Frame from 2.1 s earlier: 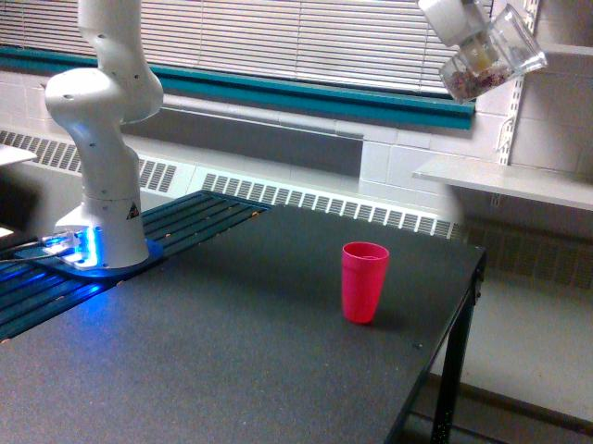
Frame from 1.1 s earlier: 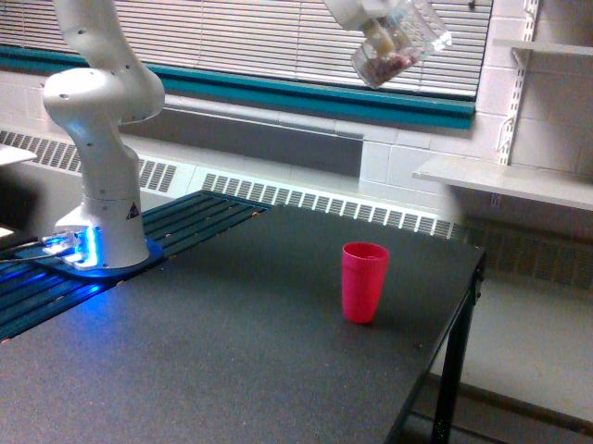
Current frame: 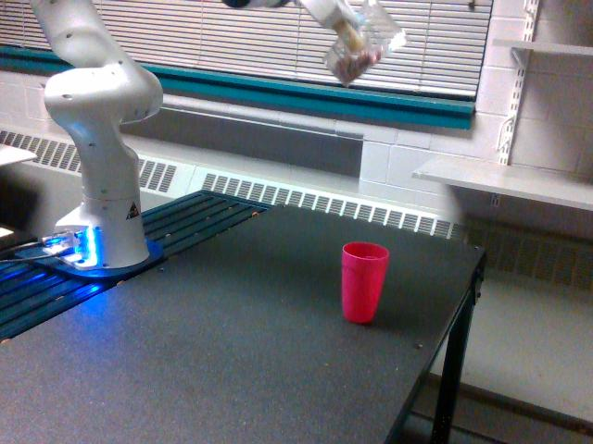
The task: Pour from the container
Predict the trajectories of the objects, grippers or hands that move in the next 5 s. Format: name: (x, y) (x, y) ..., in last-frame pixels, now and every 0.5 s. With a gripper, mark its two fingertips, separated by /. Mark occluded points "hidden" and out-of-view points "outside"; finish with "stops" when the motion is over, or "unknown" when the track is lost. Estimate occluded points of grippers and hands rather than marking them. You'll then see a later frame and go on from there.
clear plastic cup: (364, 43) (359, 84) (354, 125) (349, 161) (341, 178) (334, 194) (330, 203) (328, 210) (325, 216) stops
small reddish beads: (354, 66) (349, 106) (344, 146) (339, 181) (332, 196) (326, 212) (323, 220) (322, 227) (319, 232) (316, 233) (314, 233)
gripper: (363, 47)/(364, 47) (366, 97)/(367, 97) (359, 137)/(359, 137) (348, 168)/(349, 168) (341, 186)/(341, 186) (334, 198)/(335, 198) (328, 209)/(328, 209) (327, 215)/(328, 215) (326, 220)/(326, 220) stops

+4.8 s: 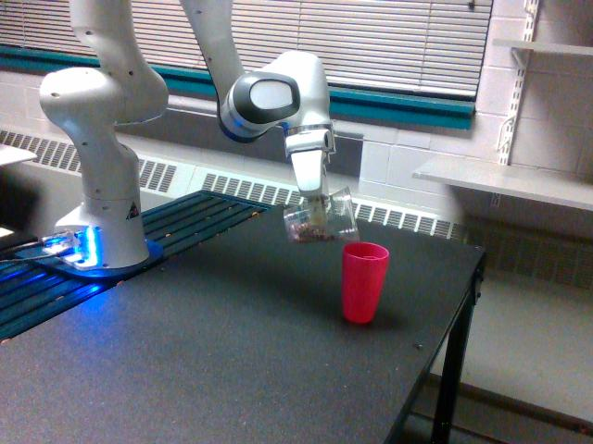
clear plastic cup: (321, 219) (323, 218) (326, 217) (329, 216) (331, 214) (331, 214) (330, 215) (331, 216) (331, 220) (333, 220) (336, 221)

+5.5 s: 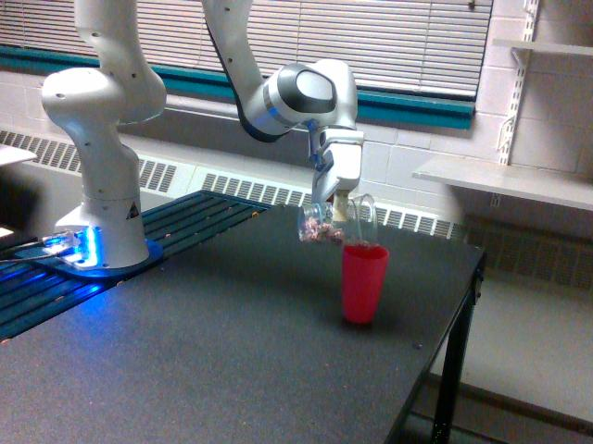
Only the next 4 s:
small reddish beads: (322, 232) (322, 233) (322, 234) (322, 233) (323, 228) (325, 226) (342, 232) (363, 245) hidden

